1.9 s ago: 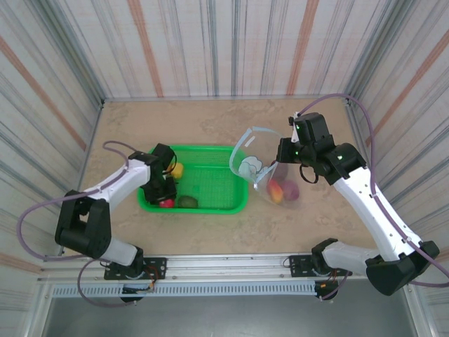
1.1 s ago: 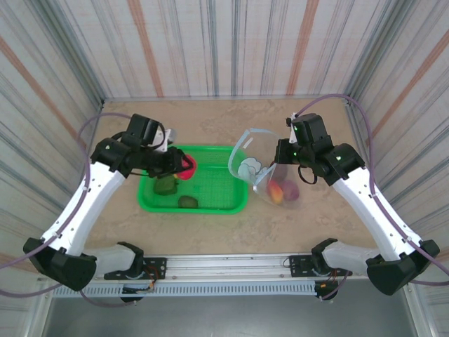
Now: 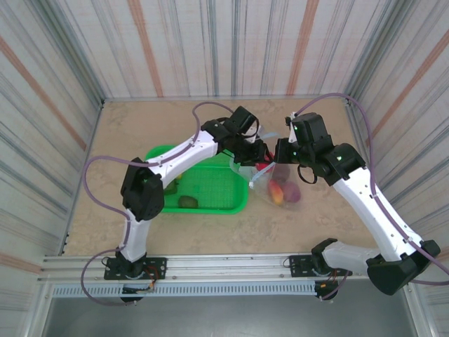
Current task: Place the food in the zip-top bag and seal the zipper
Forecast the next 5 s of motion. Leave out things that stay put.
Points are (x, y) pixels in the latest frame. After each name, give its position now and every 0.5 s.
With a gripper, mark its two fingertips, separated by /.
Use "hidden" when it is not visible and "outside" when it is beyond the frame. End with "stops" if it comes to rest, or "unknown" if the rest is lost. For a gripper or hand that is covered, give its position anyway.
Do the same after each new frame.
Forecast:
red apple: (265, 161) (267, 166) (269, 172) (268, 177) stops
dark green avocado: (187, 202) (187, 202) (187, 202) (187, 202) (187, 202) (188, 202) (189, 202) (190, 202) (188, 202) (196, 179) (227, 166)
robot's left gripper: (260, 164)/(271, 162) (261, 164)/(275, 161) (259, 162)/(274, 159) (260, 160)/(270, 158) (255, 158)/(259, 158) (188, 168)/(212, 166) (172, 195)/(198, 195) (179, 203)/(202, 201) (184, 206)/(197, 205) (184, 183)/(197, 181) (229, 162)/(241, 162)

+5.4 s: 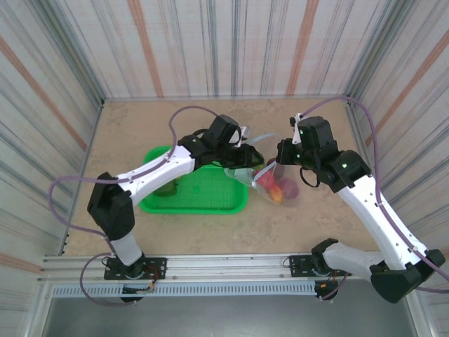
dark green avocado: (257, 159) (269, 166) (279, 177) (281, 175) (281, 173) (278, 174) (277, 174) stops
green bell pepper: (165, 186) (165, 186) (165, 186) (165, 186) (165, 186) (165, 186) (165, 186) (165, 185) (167, 181) (171, 173) (186, 166)
dark red plum: (276, 168) (278, 170) (278, 170) (277, 168) (273, 164) (268, 165) (267, 165) stops
robot's left gripper: (250, 163)/(261, 162) (261, 167)/(278, 164) (265, 164)/(272, 163) (216, 156)/(233, 154) (156, 181)/(177, 175) (152, 188)/(175, 183) (155, 191)/(177, 186) (158, 191)/(177, 187) (160, 184)/(174, 181) (160, 186)/(174, 183) (178, 166)/(188, 162)

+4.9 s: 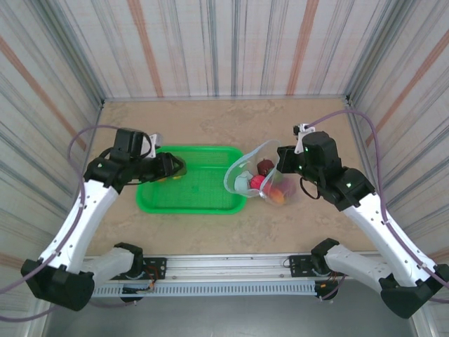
green bell pepper: (175, 166) (230, 165) (246, 168) (262, 162) (275, 177) (274, 183) (272, 188) (271, 192) stops
robot's left gripper: (170, 170)/(182, 166) (223, 165)/(232, 167) (240, 168)/(250, 170) (263, 164)/(274, 165) (266, 163)/(278, 165) (250, 157)/(257, 158) (172, 159)/(192, 154) (168, 170)/(188, 168) (170, 172)/(187, 171) (173, 171)/(185, 171) (174, 169)/(183, 169)

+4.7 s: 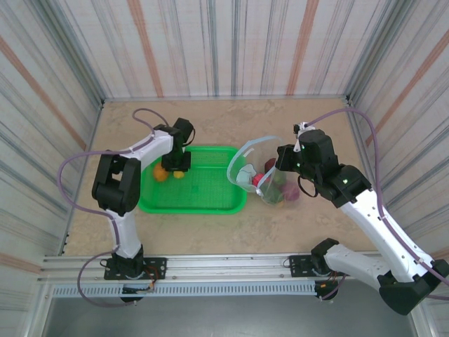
yellow lemon: (178, 171) (182, 165) (223, 158) (255, 160) (265, 167) (262, 167) stops
robot's left gripper: (174, 171)/(183, 171) (175, 163)/(184, 162) (217, 158)/(225, 160) (251, 160)/(259, 162) (261, 160)/(276, 163) (260, 163)/(268, 165) (241, 162)/(250, 164) (169, 162)/(191, 161) (155, 173)/(176, 173) (154, 175)/(174, 176) (160, 176)/(172, 176)

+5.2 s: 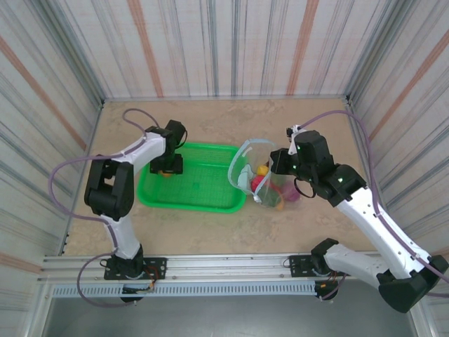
orange: (166, 168) (171, 163) (177, 157) (214, 165) (253, 169) hidden hidden (266, 169) (267, 170) (267, 170) (263, 172)
green plastic basket: (193, 176) (194, 176) (194, 175) (194, 175) (194, 175) (194, 175) (194, 175) (194, 175) (195, 170) (197, 145) (199, 131)
robot's left gripper: (158, 172)/(175, 173) (163, 167)/(175, 166) (162, 163)/(173, 161) (204, 172)/(213, 174) (245, 168)/(254, 170) (257, 174)/(270, 176) (255, 171)/(261, 172) (215, 175)/(219, 177) (200, 221)/(206, 222) (200, 186)/(207, 185) (190, 154)/(202, 150)
robot's right gripper: (272, 155)/(272, 155) (268, 156)/(268, 156) (269, 156)/(269, 156) (270, 157)/(270, 157) (270, 157)/(270, 157) (270, 157)/(270, 157) (270, 156)/(271, 156) (276, 156)/(276, 156) (284, 155)/(284, 155) (283, 156)/(283, 156) (259, 157)/(260, 158)

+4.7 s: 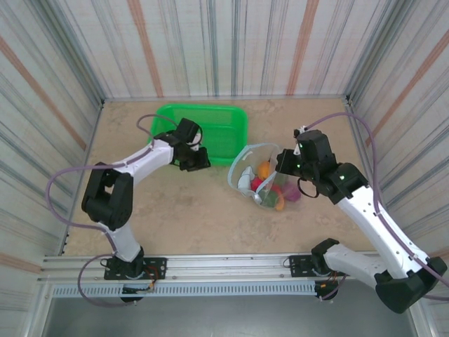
red apple: (260, 185) (253, 183) (245, 178) (239, 174) (239, 174) (240, 174) (238, 172) (227, 167) (219, 176) stops
dark green avocado: (279, 180) (276, 180) (268, 180) (255, 180) (255, 180) (258, 180) (254, 181) (240, 187) (238, 194) stops
green bell pepper: (268, 197) (257, 195) (245, 190) (231, 184) (230, 183) (232, 184) (232, 183) (229, 180) (221, 189) stops
orange: (266, 171) (262, 172) (258, 171) (249, 167) (249, 167) (251, 167) (250, 167) (248, 172) (240, 181) stops
clear zip-top bag: (264, 177) (255, 177) (246, 173) (238, 169) (237, 169) (239, 170) (239, 169) (234, 166) (226, 175) stops
red-orange peach: (279, 200) (270, 200) (257, 200) (238, 195) (237, 195) (241, 197) (235, 193) (211, 183) (208, 198) stops
purple onion: (291, 192) (284, 194) (271, 199) (252, 199) (251, 199) (254, 199) (248, 198) (223, 194) (222, 204) stops
robot's left gripper: (202, 167)/(209, 166) (188, 158)/(200, 156) (202, 173)/(213, 178) (220, 169)/(228, 172) (219, 162)/(225, 164) (218, 165)/(224, 166) (223, 161)/(224, 162) (222, 159)/(224, 161) (220, 170)/(222, 175) (221, 170)/(223, 174) (196, 157)/(204, 166)
robot's right gripper: (279, 157)/(279, 157) (257, 152)/(257, 152) (258, 148)/(258, 148) (255, 141)/(255, 141) (252, 144)/(252, 144) (252, 145)/(252, 145) (255, 141)/(259, 147) (252, 138)/(264, 136) (233, 177)/(236, 164) (225, 178)/(225, 166) (224, 170)/(224, 160)

